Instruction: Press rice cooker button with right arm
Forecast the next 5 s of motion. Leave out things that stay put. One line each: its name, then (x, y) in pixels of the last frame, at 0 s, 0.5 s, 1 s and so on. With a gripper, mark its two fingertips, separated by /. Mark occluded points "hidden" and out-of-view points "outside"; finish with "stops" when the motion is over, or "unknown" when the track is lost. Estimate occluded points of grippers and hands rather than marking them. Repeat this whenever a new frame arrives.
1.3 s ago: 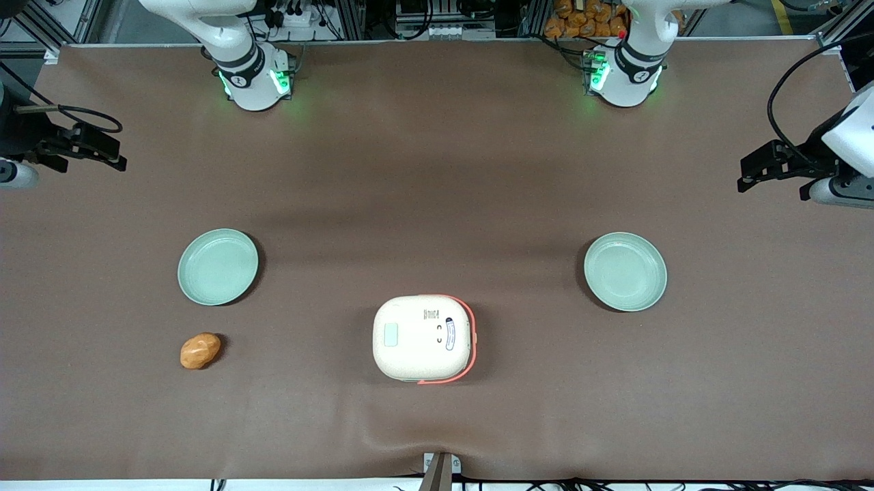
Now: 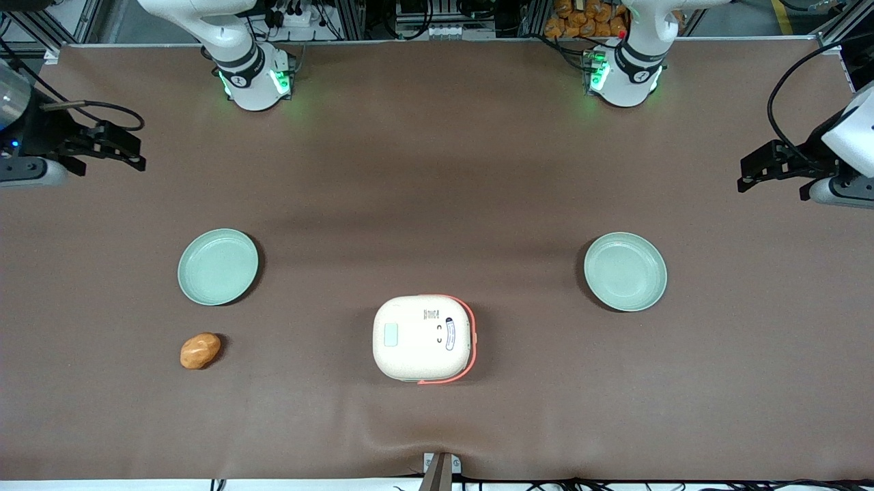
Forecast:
white rice cooker lid: (422, 337) (422, 337) (422, 337) (422, 337) (422, 337) (422, 337) (422, 337) (421, 336) (421, 336) (424, 334) (450, 328)
gripper: (90, 171)/(145, 166) (139, 225)/(195, 214) (258, 252)/(281, 248) (338, 291)/(338, 291) (374, 328)/(375, 327) (385, 337)/(385, 336) (392, 334)/(392, 333) (392, 334)/(393, 334) (394, 335)/(394, 335) (382, 332)/(391, 329) (330, 306)/(374, 292)

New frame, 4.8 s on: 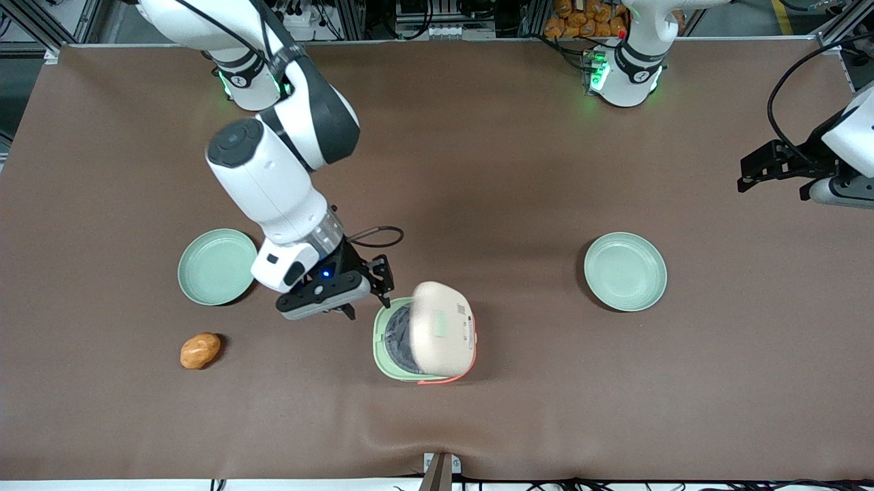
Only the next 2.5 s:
white rice cooker lid: (441, 329) (463, 327) stops
gripper: (356, 315)/(386, 305) (279, 277)/(329, 265) (175, 208)/(226, 203) (90, 170)/(143, 174) (46, 170)/(99, 174) (46, 170)/(101, 174)

